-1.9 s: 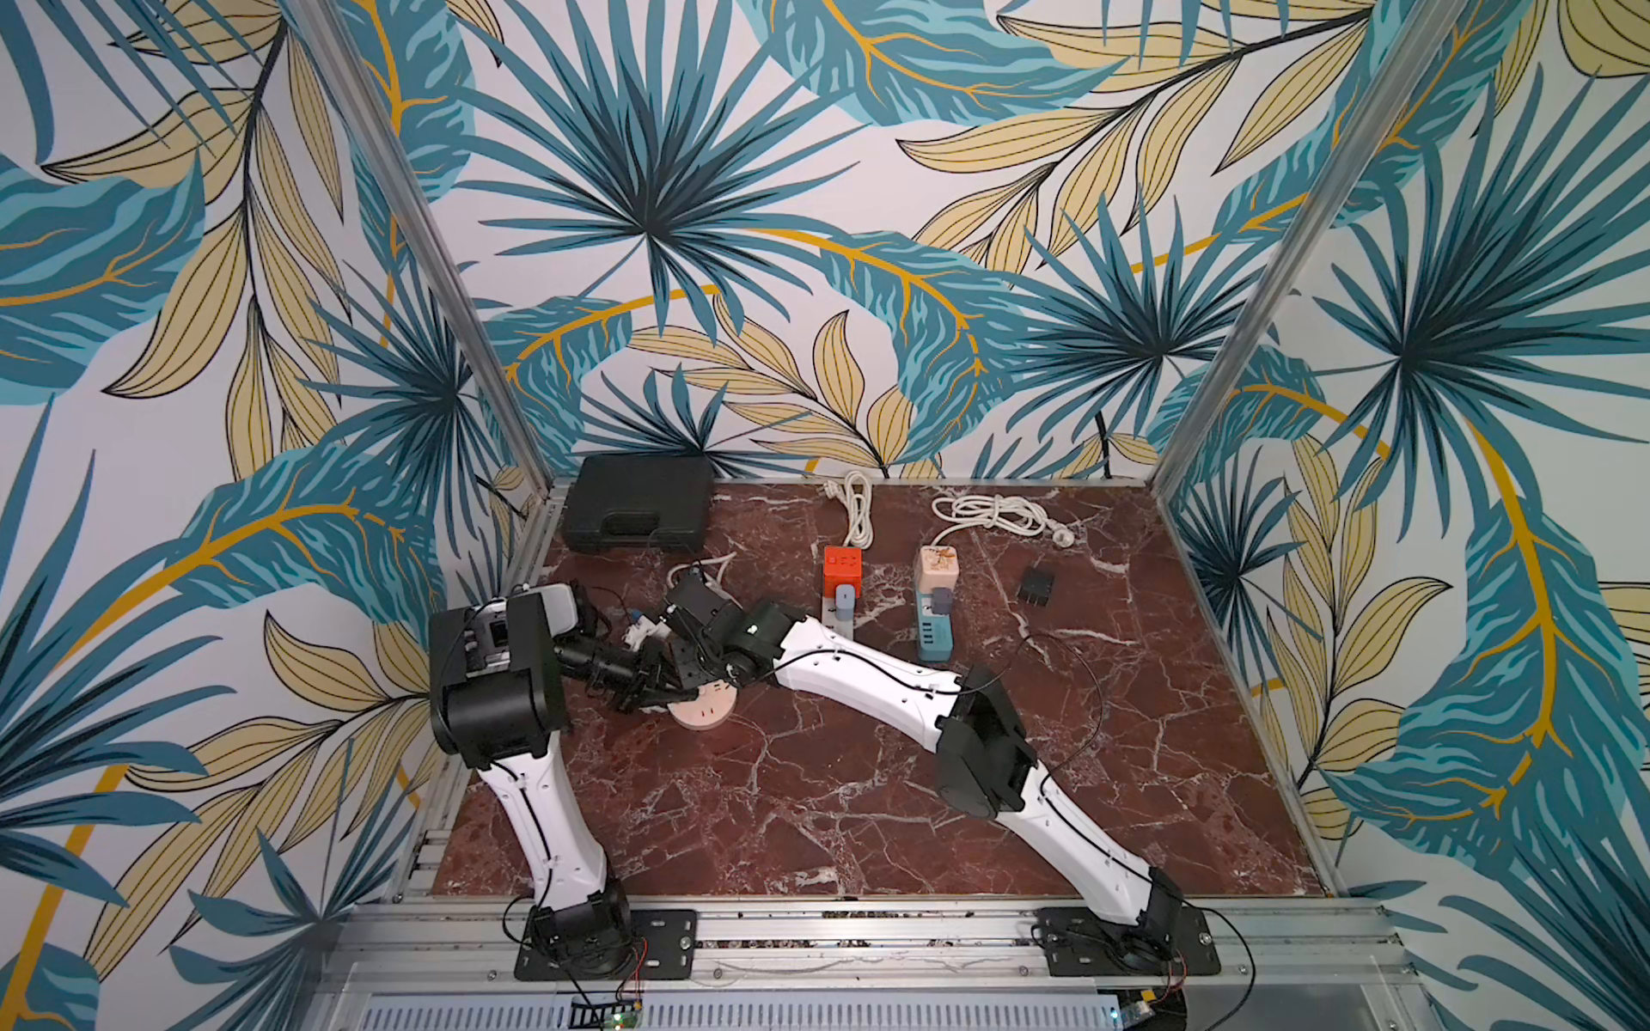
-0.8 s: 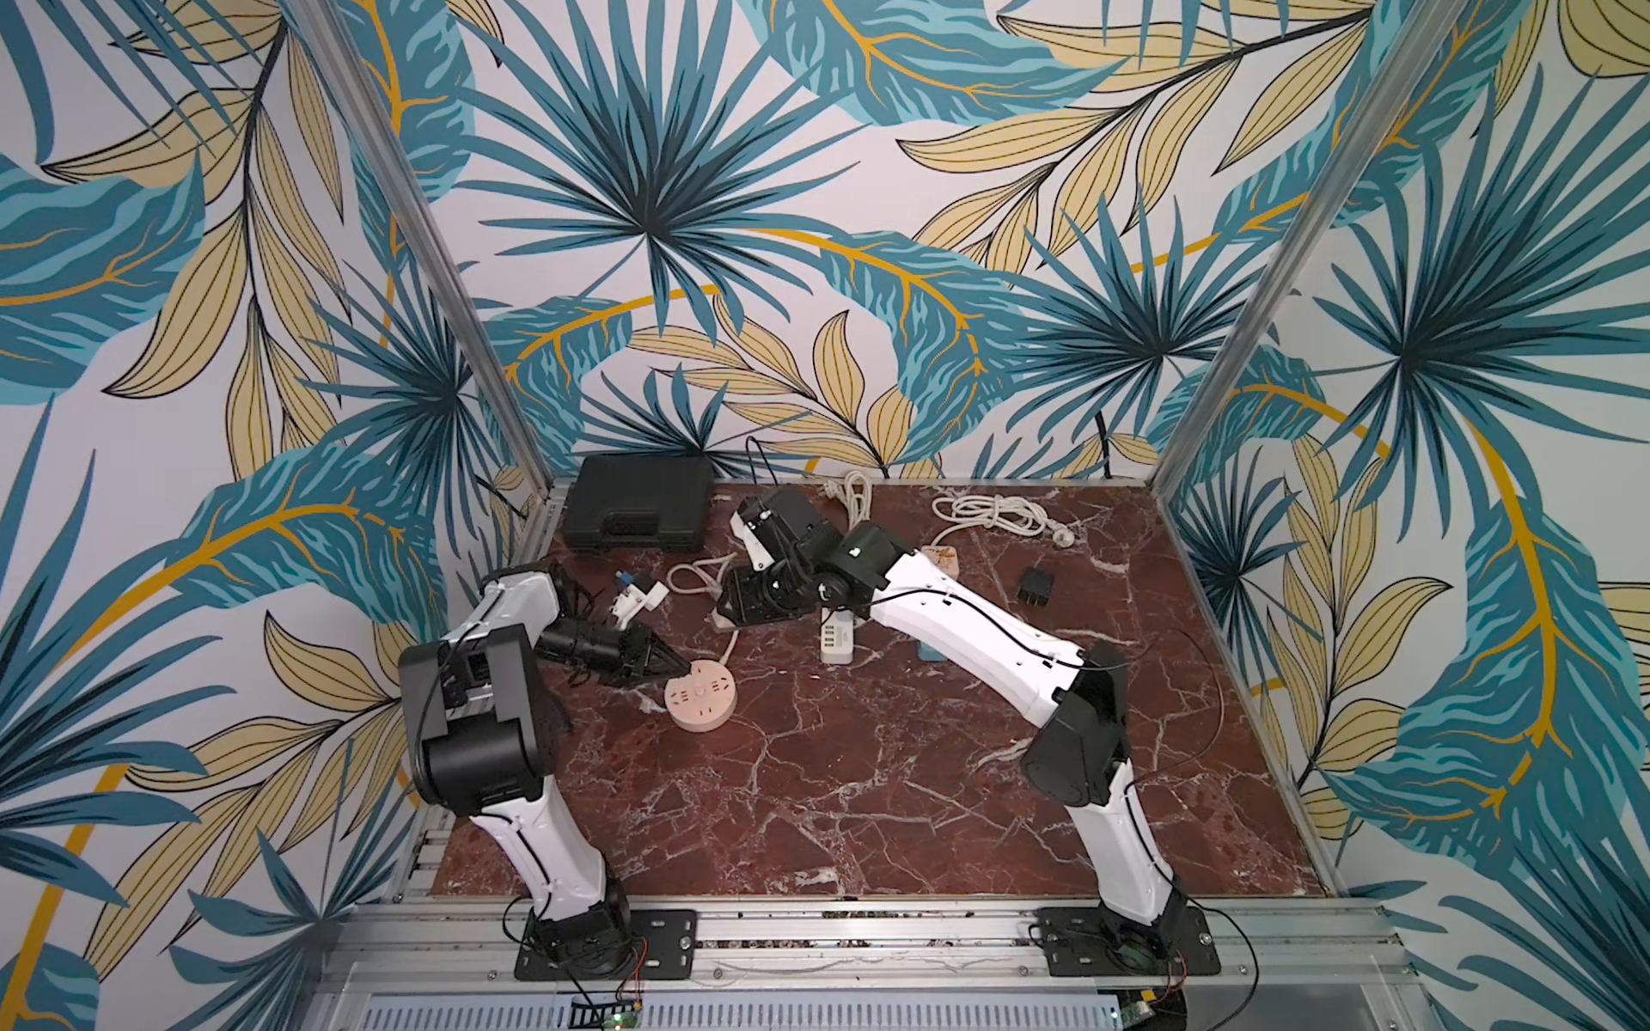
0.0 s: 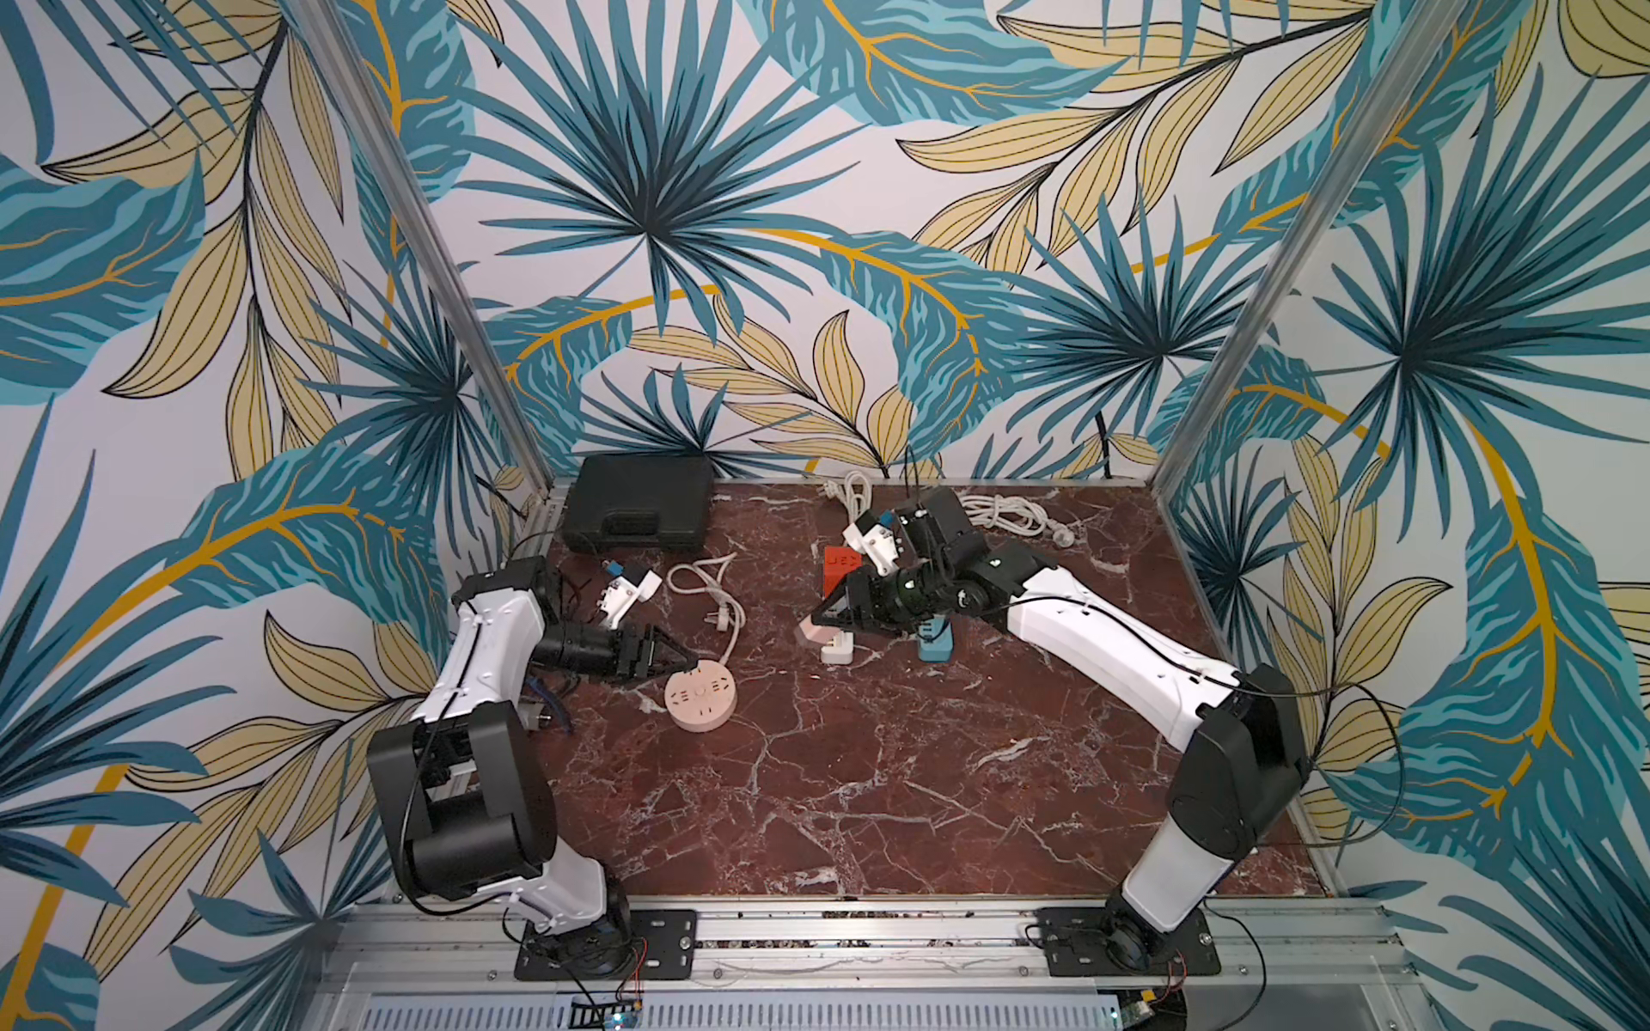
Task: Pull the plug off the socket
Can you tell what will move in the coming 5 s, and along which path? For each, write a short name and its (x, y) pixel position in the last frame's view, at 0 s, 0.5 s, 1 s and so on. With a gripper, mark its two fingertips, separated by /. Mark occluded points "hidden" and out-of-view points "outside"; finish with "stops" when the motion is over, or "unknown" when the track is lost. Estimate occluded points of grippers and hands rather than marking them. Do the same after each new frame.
pink plug adapter: (817, 629) (990, 619) (1038, 612) (1068, 599) (1085, 597) (1072, 583) (1070, 576) (1081, 577) (1082, 573) (1083, 570) hidden
robot's right gripper: (814, 617)/(834, 622) (978, 610)/(1007, 612) (1017, 597)/(1046, 597) (1053, 585)/(1080, 586) (1094, 599)/(1122, 600) (1063, 587)/(1090, 590) (1064, 570)/(1090, 575) (1071, 566)/(1096, 572) (1066, 566)/(1099, 574) (1059, 571)/(1101, 582) (975, 551)/(1025, 560)

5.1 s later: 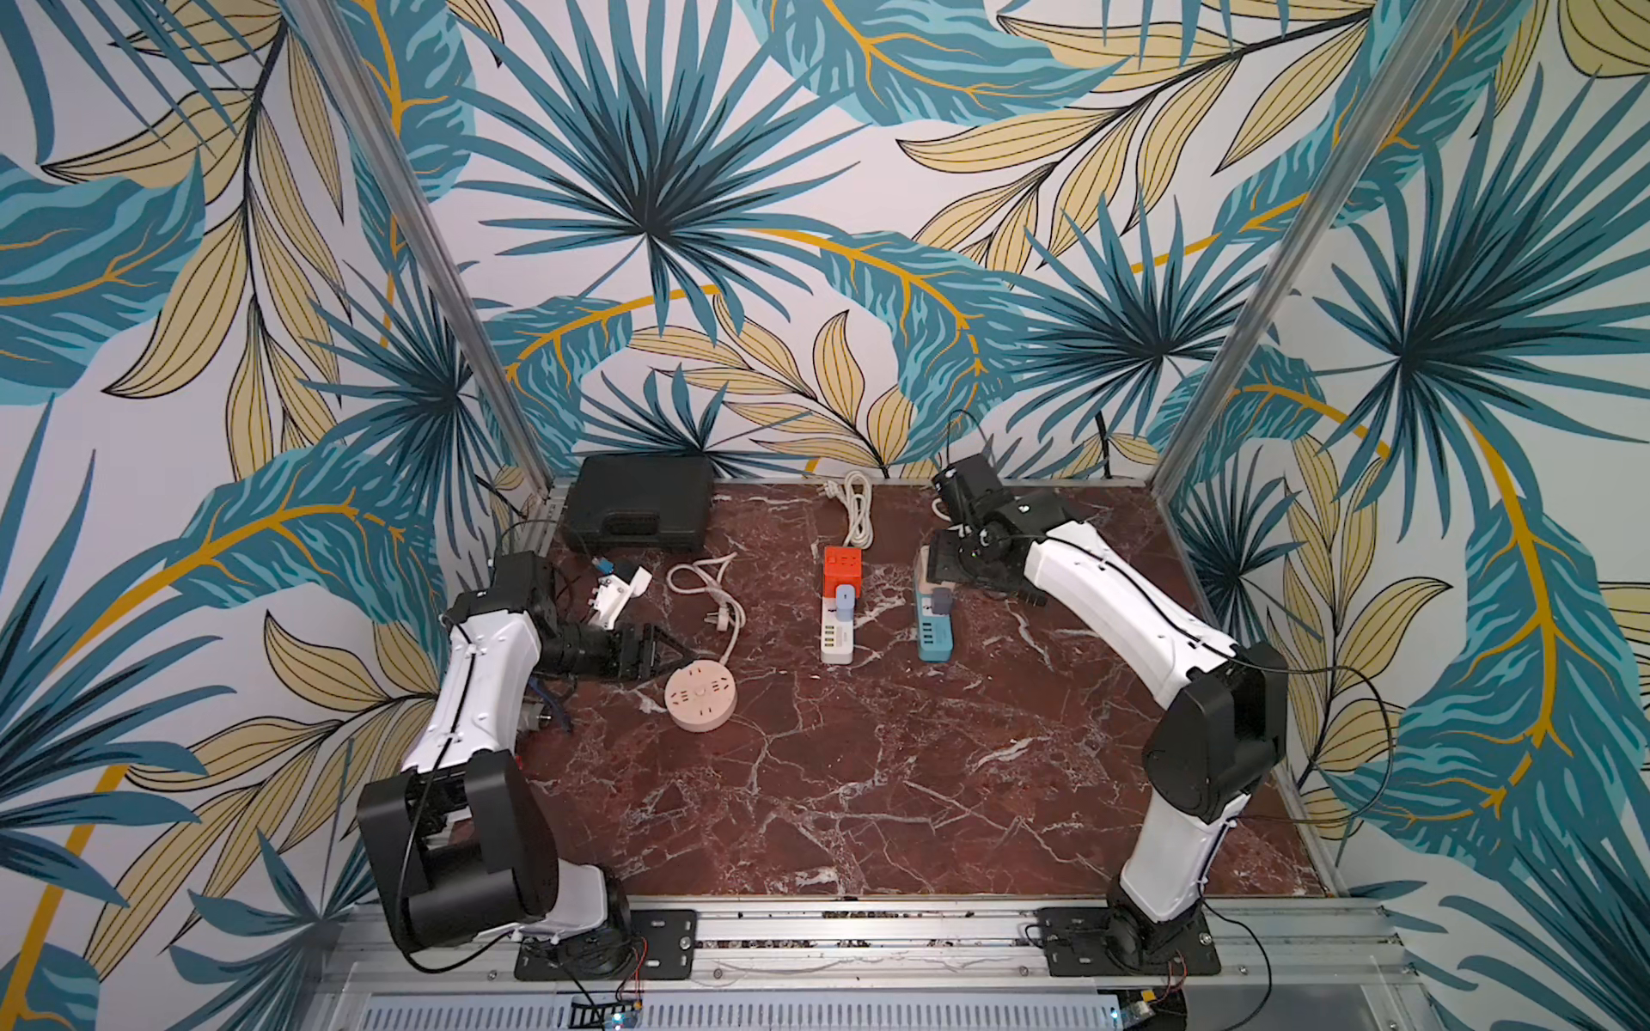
light blue plug adapter: (846, 598) hidden hidden hidden hidden hidden hidden (804, 675) (804, 675) hidden hidden
orange cube adapter: (843, 567) (843, 567) (843, 567) (843, 567) (815, 590) (789, 637) stops
white power strip: (838, 613) (838, 613) (838, 613) (838, 613) (817, 639) hidden (799, 688) stops
robot's left gripper: (657, 658)/(690, 657) (593, 637)/(654, 635) (607, 639)/(662, 636) (612, 641)/(664, 637) (620, 652)/(667, 646) (638, 655)/(684, 653) (707, 633)/(713, 634) (778, 612)/(779, 612) (793, 630)/(793, 630) stops
robot's right gripper: (940, 568)/(989, 573) (827, 633)/(876, 626) (817, 632)/(865, 625) (820, 640)/(858, 633) (806, 667)/(837, 656) (788, 732)/(828, 711) (792, 680)/(840, 662) (812, 670)/(859, 659) (821, 683)/(867, 674) (797, 680)/(839, 667) (798, 688)/(833, 674)

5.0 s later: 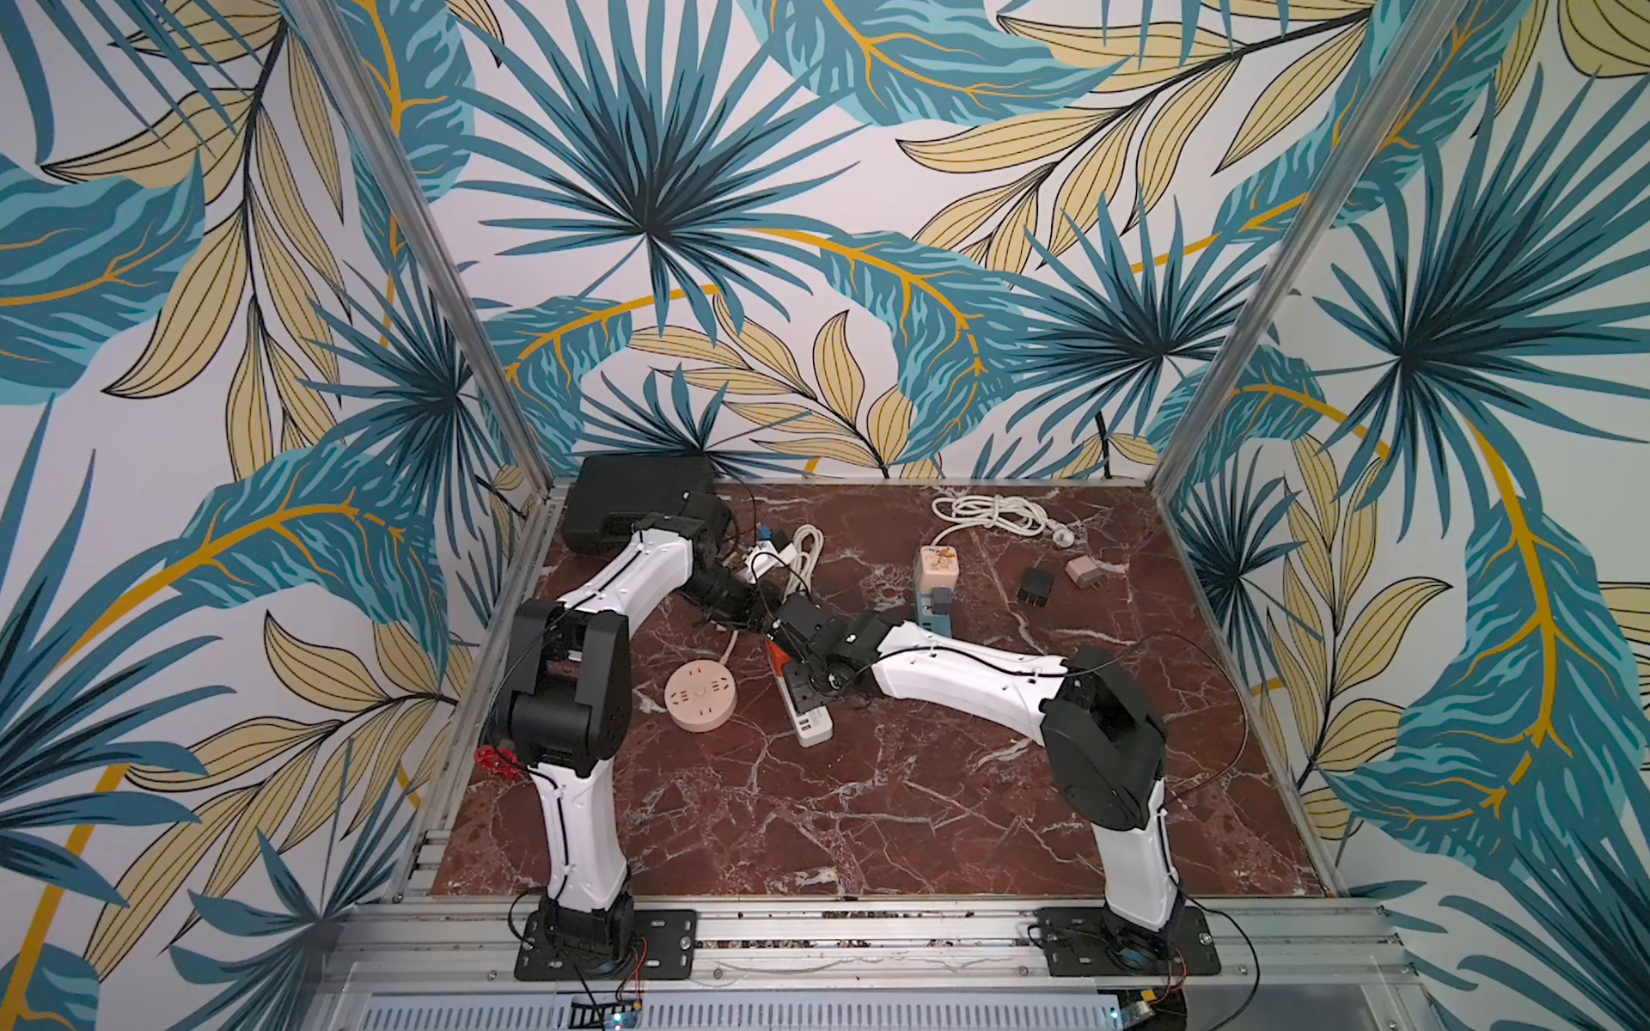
light blue plug adapter: hidden hidden hidden hidden hidden hidden (861, 658) (995, 621) (1062, 607) (1075, 589) (1083, 579)
robot's right gripper: (798, 688)/(833, 674) (790, 677)/(818, 666) (794, 676)/(813, 669) (793, 678)/(813, 670) (797, 676)/(816, 669) (793, 676)/(813, 668) (834, 633)/(856, 628) (1002, 594)/(1024, 597) (1064, 591)/(1083, 597) (1057, 566)/(1074, 574) (1108, 564)/(1122, 573)

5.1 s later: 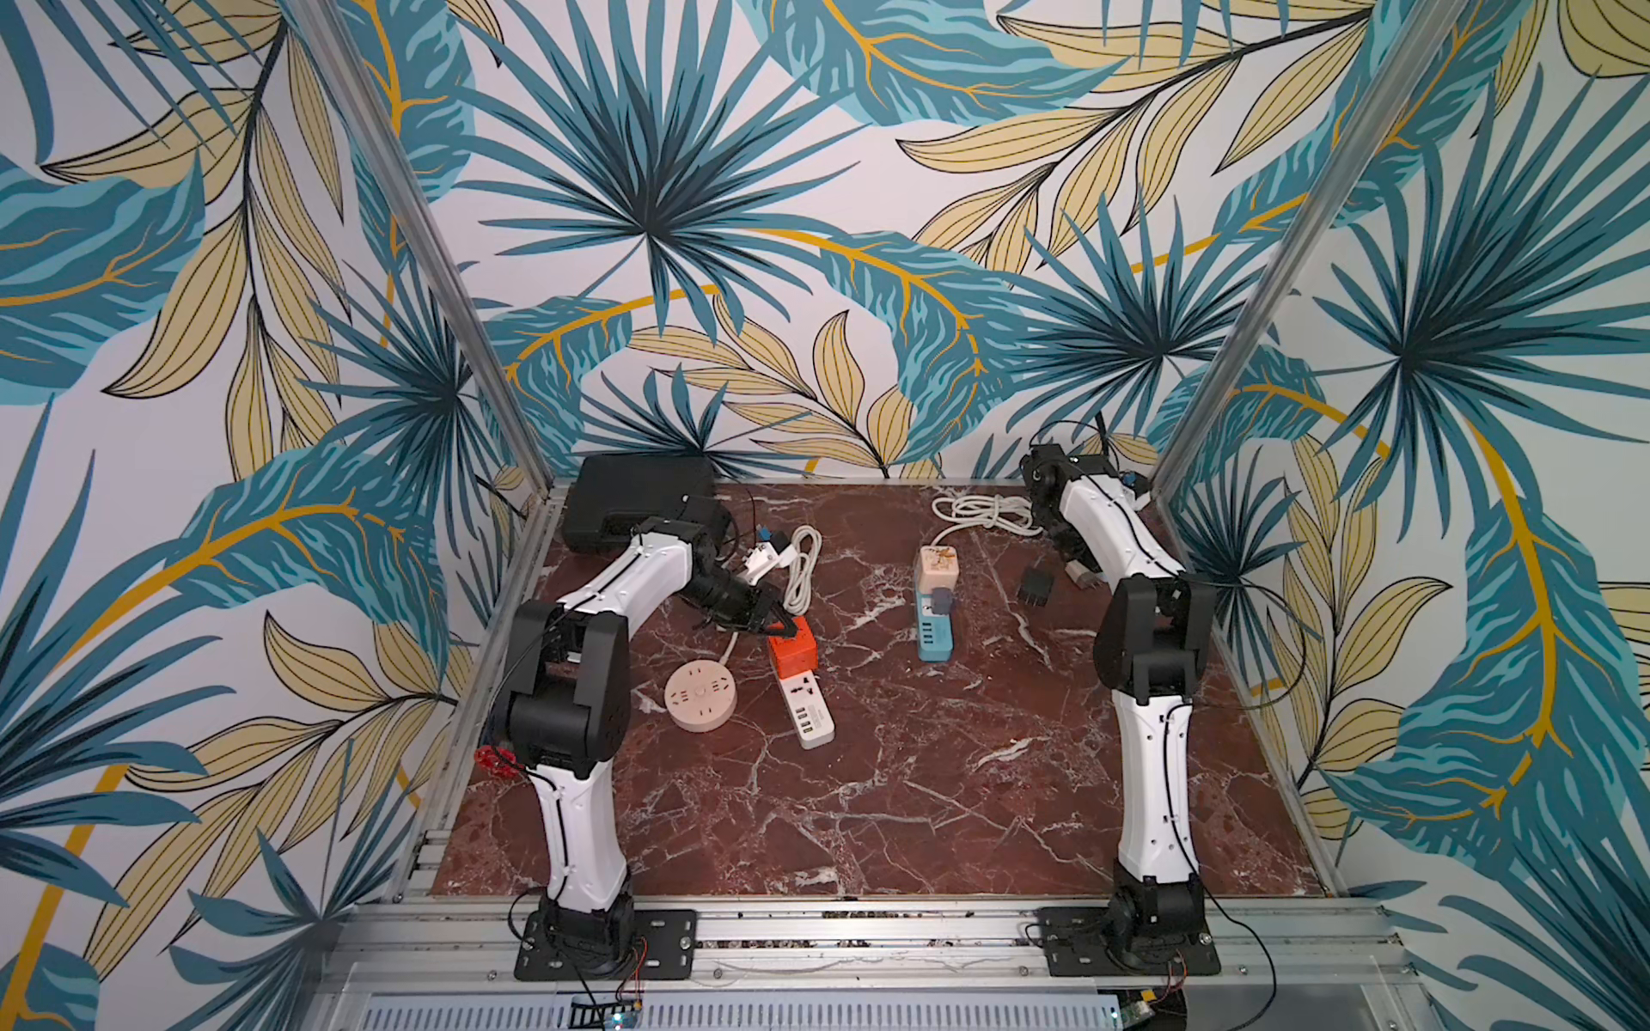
light blue plug adapter: (1085, 577) (1093, 588) (1090, 603) (1082, 611) stops
robot's left gripper: (794, 632)/(794, 632) (794, 632)/(794, 632) (794, 632)/(794, 632) (794, 632)/(794, 632) (794, 632)/(794, 632) (795, 631)/(795, 631) (731, 615)/(731, 616) (681, 644)/(682, 644) stops
robot's right gripper: (1106, 555)/(1121, 565) (1110, 577)/(1124, 585) (1086, 588)/(1102, 597) (1074, 596)/(1098, 608) (1073, 582)/(1113, 602) (974, 546)/(1023, 555) (821, 600)/(869, 579) (790, 649)/(828, 602) (789, 671)/(804, 614) (780, 674)/(787, 616) (780, 667)/(786, 627)

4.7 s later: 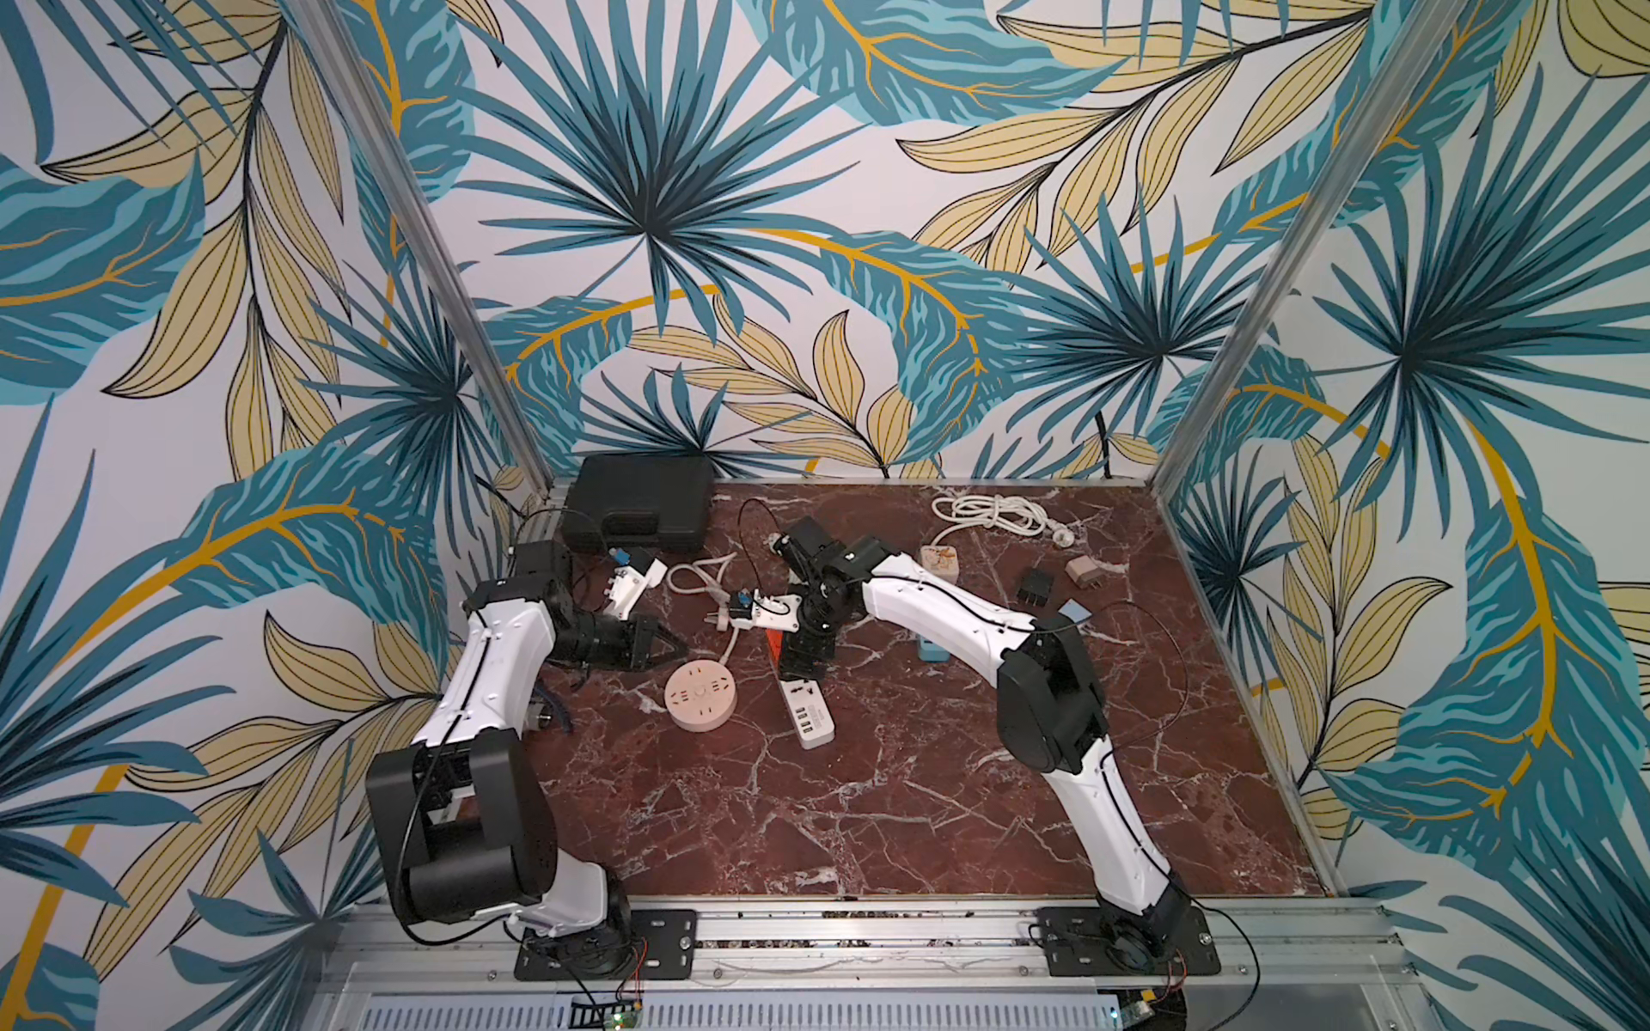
orange cube adapter: (789, 644) (779, 642) (761, 643) (744, 644) (730, 644) stops
white power strip: (802, 691) (776, 688) (757, 686) (737, 685) (722, 683) stops
round pink socket: (701, 696) (701, 696) (687, 691) (674, 687) (663, 683) stops
robot's left gripper: (685, 649)/(686, 649) (685, 650)/(686, 650) (711, 677)/(711, 677) (718, 689)/(718, 689) (706, 703)/(707, 703) stops
robot's right gripper: (783, 679)/(789, 625) (774, 662)/(785, 623) (769, 650)/(790, 616) (734, 661)/(760, 626) (727, 656)/(755, 625) (723, 657)/(752, 625) (721, 654)/(750, 623) (720, 657)/(749, 625) (723, 654)/(754, 626) (719, 659)/(748, 627) (709, 636)/(741, 609)

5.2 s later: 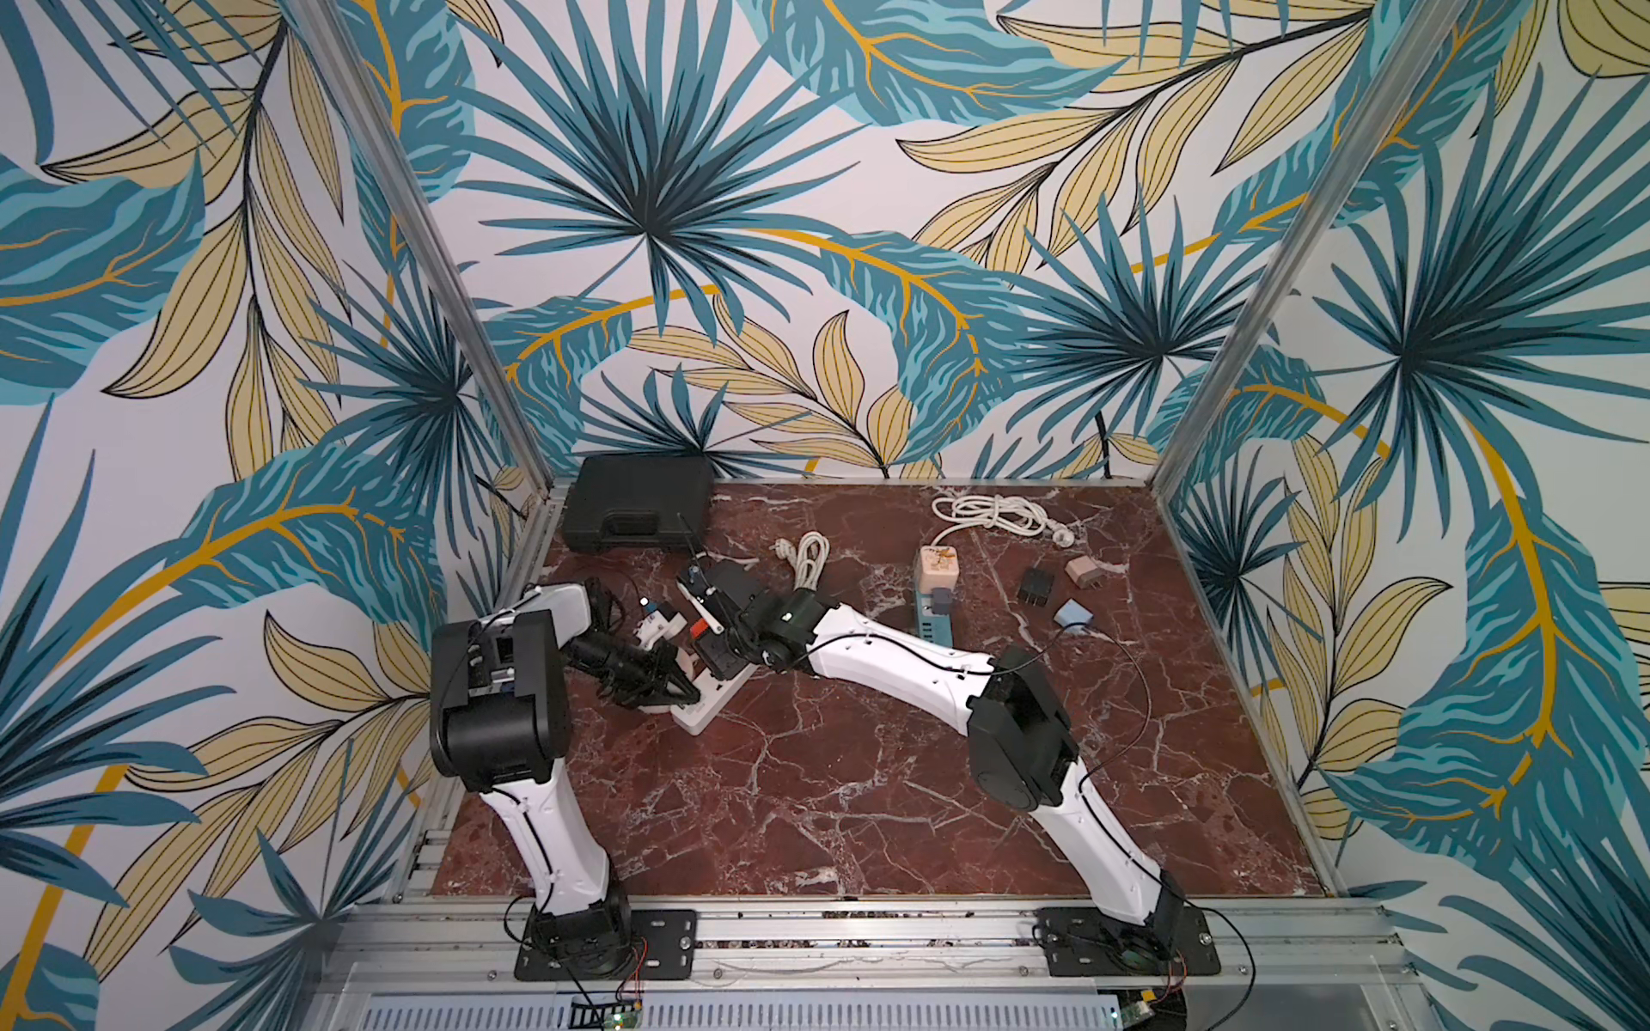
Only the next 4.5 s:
orange cube adapter: (714, 637) hidden (959, 595) (985, 597) (1000, 595) (999, 578) (994, 563) (995, 568) (999, 582) (1004, 595)
robot's left gripper: (695, 699)/(696, 698) (696, 676)/(697, 676) (661, 649)/(698, 660) stops
robot's right gripper: (704, 649)/(736, 620) (794, 594)/(832, 577) (936, 583)/(979, 574) (995, 600)/(1037, 595) (981, 589)/(1020, 589) (979, 574)/(1017, 575) (974, 560)/(1022, 562) (967, 541)/(1012, 544) (976, 554)/(1012, 557) (977, 571)/(1026, 576)

